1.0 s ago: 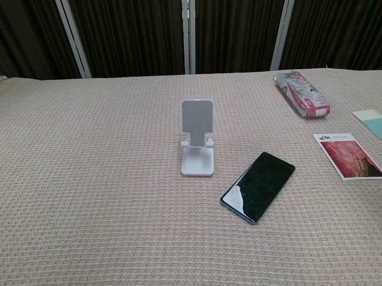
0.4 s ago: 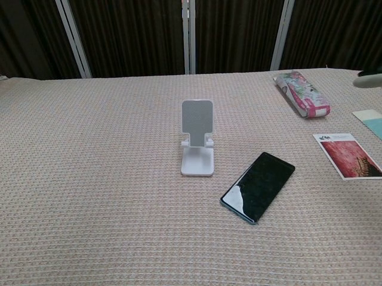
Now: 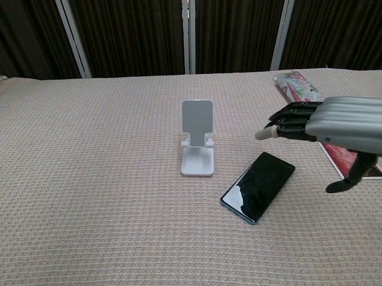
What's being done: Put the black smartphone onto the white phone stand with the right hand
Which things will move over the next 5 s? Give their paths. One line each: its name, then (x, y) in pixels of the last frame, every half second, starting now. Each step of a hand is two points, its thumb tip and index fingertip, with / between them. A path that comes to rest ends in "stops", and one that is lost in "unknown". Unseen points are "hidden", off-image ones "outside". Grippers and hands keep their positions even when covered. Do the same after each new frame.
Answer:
black smartphone: (258, 187) (258, 187) (258, 187) (264, 189) (270, 179) (251, 130) (216, 85) (206, 87) (204, 99) (203, 105) (202, 105)
right robot hand: (327, 190)/(256, 136) (294, 198)/(230, 169) (294, 197)/(238, 172) (292, 198)/(240, 174) (292, 186)/(244, 162) (273, 138)/(221, 120) (238, 94)/(185, 84) (222, 103)/(175, 99) (221, 114)/(175, 115) (221, 119)/(175, 122) (226, 119)/(162, 122)

